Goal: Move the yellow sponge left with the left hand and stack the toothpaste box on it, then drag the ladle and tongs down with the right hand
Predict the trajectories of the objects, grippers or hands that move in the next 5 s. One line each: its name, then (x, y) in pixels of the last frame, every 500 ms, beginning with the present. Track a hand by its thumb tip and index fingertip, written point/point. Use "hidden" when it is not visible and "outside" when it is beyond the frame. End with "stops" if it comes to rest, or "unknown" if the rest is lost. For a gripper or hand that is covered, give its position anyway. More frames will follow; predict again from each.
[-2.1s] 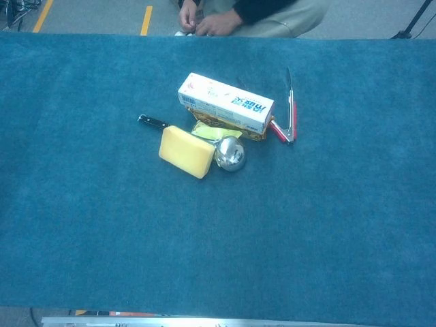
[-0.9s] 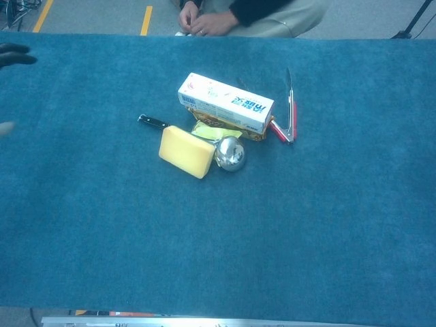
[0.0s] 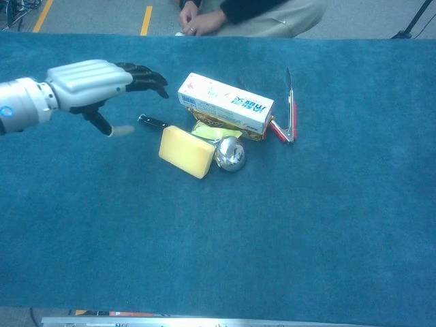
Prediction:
yellow sponge: (187, 152) (187, 152) (187, 152) (187, 152) (185, 154) (172, 159) (136, 163) (89, 166) (63, 175) (64, 184) (70, 197)
steel ladle with black handle: (200, 141) (200, 141) (200, 141) (200, 141) (199, 143) (189, 150) (183, 153) stops
green snack packet: (215, 138) (215, 138) (215, 138) (215, 138) (214, 138) (209, 137) stops
left robot hand: (133, 129)/(168, 97) (143, 139)/(174, 110) (146, 149)/(177, 122) (154, 153)/(185, 128) (162, 156)/(188, 133) (157, 158)/(173, 140) (124, 161)/(135, 146) (77, 165)/(87, 150) (51, 174)/(60, 159) (51, 184)/(61, 168) (57, 196)/(69, 181)

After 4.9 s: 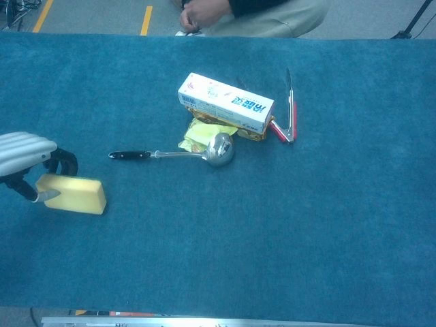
yellow sponge: (72, 194) (65, 209) (74, 197) stops
white toothpaste box: (226, 103) (226, 103) (226, 103) (226, 103) (226, 103) (226, 103) (226, 103) (225, 103) (220, 103) (201, 101) (166, 117)
left robot hand: (59, 193)/(70, 178) (52, 207)/(66, 192) (54, 201)/(88, 158) (71, 141)/(104, 89) (61, 140)/(94, 84) (29, 151)/(61, 89) (12, 165)/(46, 102) (10, 169)/(42, 107) (8, 171)/(41, 109) (7, 173)/(40, 110) (3, 175)/(36, 112)
right robot hand: outside outside outside outside (392, 113)/(375, 40) (307, 114)/(284, 40) (258, 123)/(236, 61) (246, 127)/(226, 72) (237, 125)/(222, 79) (220, 123)/(204, 78) (188, 139)/(168, 94)
human hand on the right: (187, 17)/(189, 25) (195, 27)/(195, 33) (195, 27)/(194, 33) (202, 30)/(202, 35) (194, 27)/(193, 34) (198, 29)/(196, 35) (197, 30)/(194, 35) (195, 29)/(192, 35) (194, 28)/(192, 34) (192, 27)/(190, 34) (196, 28)/(194, 34)

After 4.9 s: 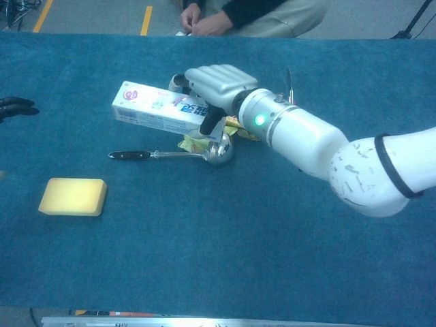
white toothpaste box: (169, 111) (153, 142) (149, 156) (147, 164) (147, 164) (147, 164) (147, 164) (148, 165) (144, 159) (112, 148) (63, 159)
steel ladle with black handle: (183, 153) (183, 153) (183, 151) (183, 151) (183, 151) (183, 151) (183, 151) (184, 151) (184, 151) (183, 164) (181, 168)
left robot hand: (4, 174)/(38, 112) (0, 177)/(27, 114) (2, 174)/(33, 110) (21, 171)/(57, 109) (73, 169)/(110, 113) (108, 173)/(140, 122) (123, 174)/(144, 135) (130, 174)/(143, 144) (127, 166)/(137, 140) (95, 154)/(106, 129) (45, 167)/(58, 141)
right robot hand: (191, 134)/(172, 87) (174, 161)/(153, 119) (178, 152)/(151, 109) (209, 122)/(181, 73) (291, 81)/(268, 19) (335, 88)/(313, 25) (349, 92)/(327, 30) (353, 89)/(333, 27) (357, 86)/(338, 22) (358, 84)/(339, 20) (353, 89)/(334, 26)
human hand on the left: (193, 23)/(190, 30) (191, 25)/(187, 31) (191, 28)/(185, 33) (188, 29)/(182, 34) (184, 25)/(179, 32) (189, 17)/(183, 25) (197, 11)/(191, 19) (139, 24)/(131, 30) (144, 26)/(137, 31) (182, 24)/(179, 29) (192, 26)/(188, 32)
human hand on the right: (195, 27)/(193, 34) (201, 31)/(198, 36) (203, 31)/(201, 37) (202, 31)/(200, 37) (197, 31)/(195, 37) stops

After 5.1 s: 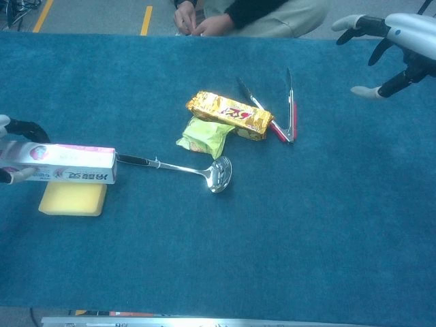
white toothpaste box: (53, 162) (55, 178) stops
left robot hand: (35, 170)/(48, 144) (35, 189)/(54, 156) (37, 170)/(56, 124) (22, 144)/(45, 89) (1, 140)/(21, 80) (0, 143)/(1, 83) outside outside outside outside outside
right robot hand: (352, 90)/(333, 27) (355, 91)/(336, 27) (357, 93)/(339, 29) (341, 126)/(306, 57) (300, 163)/(245, 105) (255, 177)/(207, 145) (236, 179)/(191, 155) (227, 185)/(183, 161) (225, 184)/(190, 164) (225, 185)/(196, 167) (217, 180)/(197, 167)
human hand on the left: (193, 27)/(189, 33) (194, 25)/(189, 33) (191, 23)/(189, 29) (195, 25)/(189, 32) (193, 24)/(189, 31) (192, 24)/(188, 31) (194, 24)/(189, 32) (193, 24)/(188, 32) (190, 17)/(189, 24) stops

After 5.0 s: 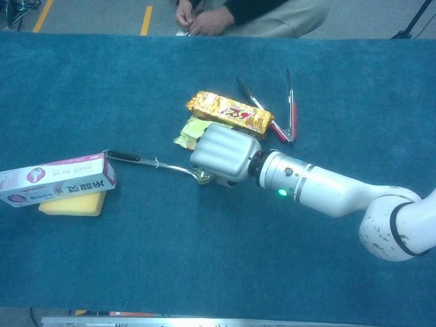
steel ladle with black handle: (175, 166) (183, 165) (217, 188) (247, 213) (250, 221) (249, 225) stops
left robot hand: outside outside (0, 164)/(23, 104) (12, 167)/(36, 109) (14, 166)/(38, 108) (8, 167)/(31, 108) (1, 169)/(16, 109) (0, 170)/(6, 111) (0, 171)/(7, 112) (0, 172)/(10, 114) (0, 173)/(14, 115)
right robot hand: (217, 180)/(197, 167) (231, 184)/(214, 172) (273, 208)/(256, 196) (307, 225)/(286, 215) (323, 216)/(273, 191) (322, 154)/(276, 115) (309, 120)/(271, 84) (302, 118)/(267, 86) (303, 124)/(268, 94) (313, 129)/(278, 99) (328, 133)/(291, 100)
human hand on the left: (191, 20)/(188, 27) (198, 20)/(194, 26) (200, 23)/(196, 30) (201, 23)/(195, 31) (197, 28)/(191, 34) outside outside outside outside outside outside
human hand on the right: (192, 27)/(190, 33) (197, 29)/(193, 35) (198, 31)/(194, 36) (197, 31)/(193, 36) (203, 32)/(200, 37) outside outside outside outside outside outside

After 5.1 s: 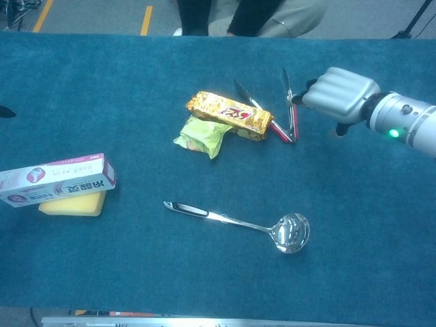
red-handled metal tongs: (277, 113) (277, 113) (277, 113) (281, 105) (292, 106) (303, 124) (303, 124) (303, 124) (303, 124) (312, 125) (313, 127)
right robot hand: (331, 134)/(294, 100) (315, 119)/(268, 83) (301, 110)/(261, 73) (316, 113)/(277, 78) (337, 123)/(294, 88) (366, 145)/(315, 107) (350, 143)/(296, 103) (334, 143)/(281, 109) (330, 142)/(278, 112) (328, 142)/(276, 110) (325, 145)/(279, 113)

